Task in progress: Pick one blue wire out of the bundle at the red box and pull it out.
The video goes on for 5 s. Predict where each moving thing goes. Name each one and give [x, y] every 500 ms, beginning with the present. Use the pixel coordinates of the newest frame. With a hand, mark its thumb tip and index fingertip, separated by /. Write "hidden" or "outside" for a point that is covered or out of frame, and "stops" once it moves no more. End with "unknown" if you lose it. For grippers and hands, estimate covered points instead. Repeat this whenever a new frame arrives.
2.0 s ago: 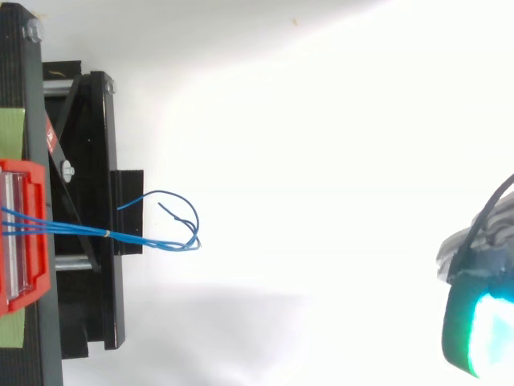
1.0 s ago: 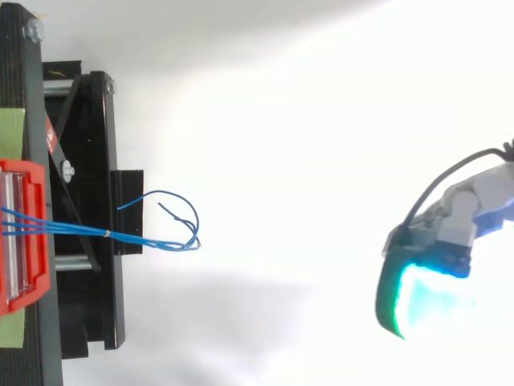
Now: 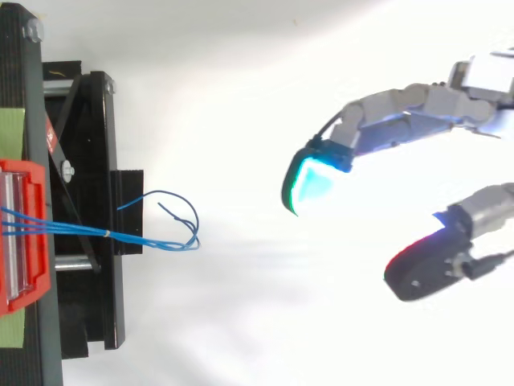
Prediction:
bundle of blue wires: [108, 231] [108, 231] [108, 231] [108, 231] [108, 231] [107, 232] [107, 233] [107, 233] [107, 232] [104, 238] [100, 249]
robot hand with glowing fingertips: [384, 272]/[308, 216] [305, 249]/[246, 189] [226, 227]/[185, 162] [173, 241]/[144, 181] [157, 283]/[132, 221] [131, 310]/[111, 250] [121, 308]/[104, 251] [126, 292]/[111, 238] [127, 269]/[116, 221] [116, 277]/[104, 224] [100, 308]/[82, 244]

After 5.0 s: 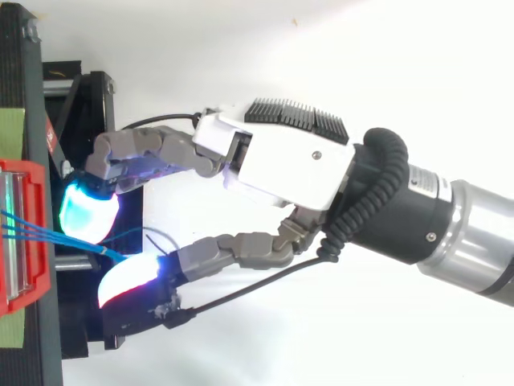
bundle of blue wires: [100, 249] [103, 242] [107, 239] [108, 240] [108, 240] [109, 240] [109, 238] [108, 234] stops
robot hand with glowing fingertips: [100, 308]/[82, 244] [105, 300]/[90, 242] [109, 290]/[106, 243] [114, 281]/[119, 246] [116, 273]/[123, 249] [116, 274]/[127, 249] [118, 273]/[132, 247] [118, 263]/[135, 239] [116, 262]/[132, 235] [112, 278]/[123, 243] [111, 288]/[122, 250]

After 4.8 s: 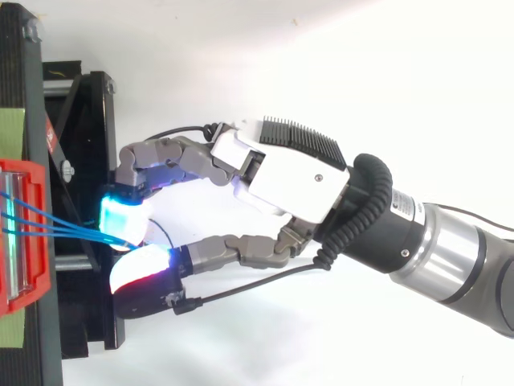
bundle of blue wires: [105, 236] [107, 234] [106, 234] [106, 235] [113, 229] [117, 222] [114, 220] [111, 219] [109, 217] [108, 217] [107, 223]
robot hand with glowing fingertips: [112, 292]/[121, 249] [111, 281]/[124, 252] [105, 279]/[118, 253] [101, 280]/[112, 255] [121, 274]/[131, 248] [131, 269]/[139, 241] [129, 254]/[136, 227] [126, 236]/[131, 211] [124, 249]/[126, 211] [120, 262]/[120, 211] [115, 277]/[112, 222]

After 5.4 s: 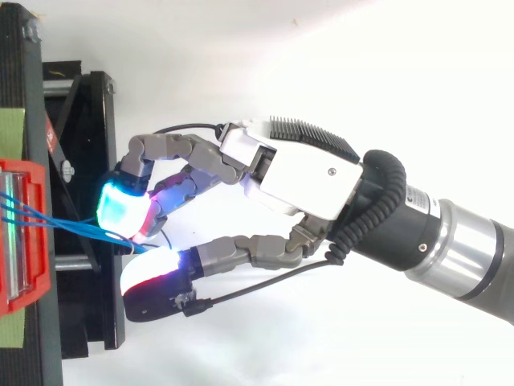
bundle of blue wires: [104, 233] [103, 235] [101, 239] [101, 239] [103, 230] [104, 225] [105, 224] [106, 221] [110, 216] [114, 210] [117, 205]
robot hand with glowing fingertips: [122, 295]/[117, 240] [122, 296]/[116, 242] [123, 294]/[115, 245] [126, 300]/[116, 246] [128, 301]/[116, 246] [118, 291]/[112, 245] [112, 277]/[110, 241] [112, 264]/[108, 236] [120, 255]/[125, 233] [133, 250]/[138, 225] [145, 248]/[143, 214]

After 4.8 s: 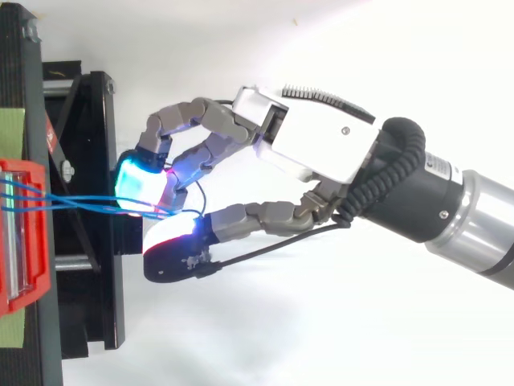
bundle of blue wires: [116, 206] [120, 204] [122, 196] [125, 196] [125, 198] [123, 199] [122, 201] [121, 205] [125, 203] [134, 205] [136, 206]
robot hand with glowing fingertips: [144, 253]/[136, 216] [146, 240]/[153, 211] [137, 222]/[159, 209] [138, 225]/[157, 206] [144, 228]/[150, 202] [141, 222]/[149, 199] [132, 215]/[151, 197] [129, 211]/[155, 198] [132, 211]/[158, 197] [152, 210]/[178, 196] [156, 212]/[183, 197]

